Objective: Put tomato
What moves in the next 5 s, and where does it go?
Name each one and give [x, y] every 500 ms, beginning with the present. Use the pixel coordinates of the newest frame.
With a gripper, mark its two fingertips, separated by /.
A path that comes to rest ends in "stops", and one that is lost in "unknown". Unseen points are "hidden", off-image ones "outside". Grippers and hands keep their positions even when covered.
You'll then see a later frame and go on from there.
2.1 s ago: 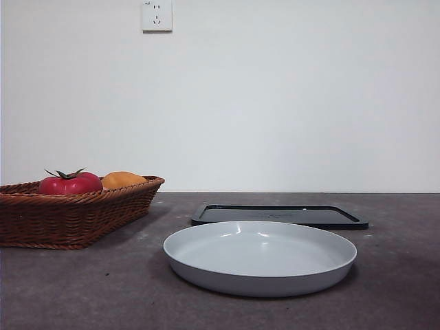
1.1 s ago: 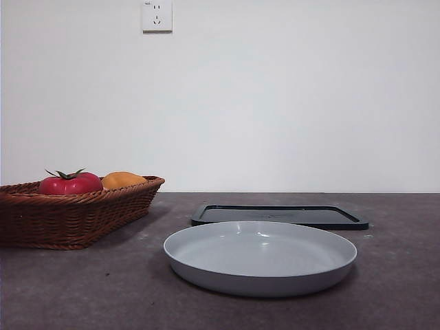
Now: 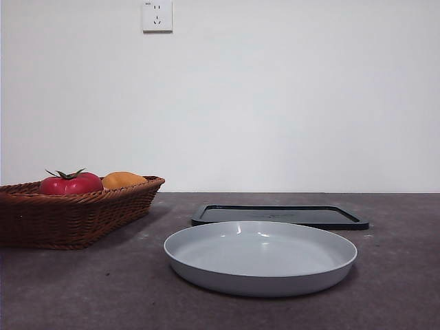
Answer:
red tomato: [71, 201] [71, 201] [71, 201] [72, 202] [90, 176] [168, 122] [257, 206] [256, 230] stops
left gripper: outside [1, 73]/[18, 49] [32, 128]/[77, 115] [50, 180]/[95, 181] [65, 159]/[112, 160] [139, 107]/[189, 101] [235, 181]/[286, 188] [242, 197]/[295, 205] [155, 91]/[202, 75] [46, 69]/[91, 25] [16, 74]/[61, 19]
right gripper: outside outside outside outside outside outside outside outside outside [390, 4]/[432, 61] [332, 54]/[380, 98]

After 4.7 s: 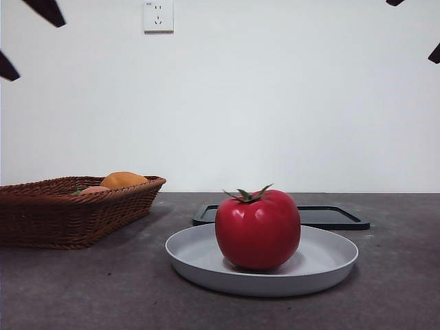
red tomato: [258, 230] [257, 230] [257, 230] [260, 228] [259, 223] [274, 125] [274, 196] stops
left gripper: [16, 79]/[62, 25] [16, 71]/[60, 16] [16, 68]/[60, 12] stops
right gripper: [390, 4]/[432, 61] [306, 76]/[357, 114] [243, 157]/[300, 165] [225, 214]/[287, 200] [228, 224]/[283, 205] [250, 120]/[298, 118] [253, 193]/[295, 191] [249, 195]/[297, 194] [297, 88]/[335, 105] [337, 0]/[366, 30] outside

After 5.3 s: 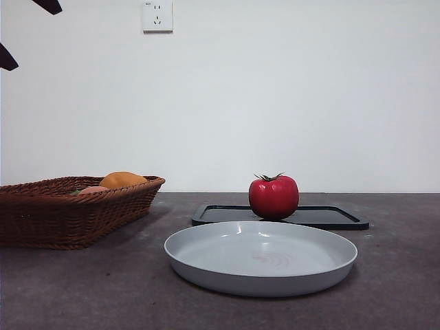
left gripper: [15, 69]/[58, 13] [32, 45]/[38, 41] [32, 45]/[38, 41] [32, 45]/[38, 41] outside outside outside outside outside outside outside

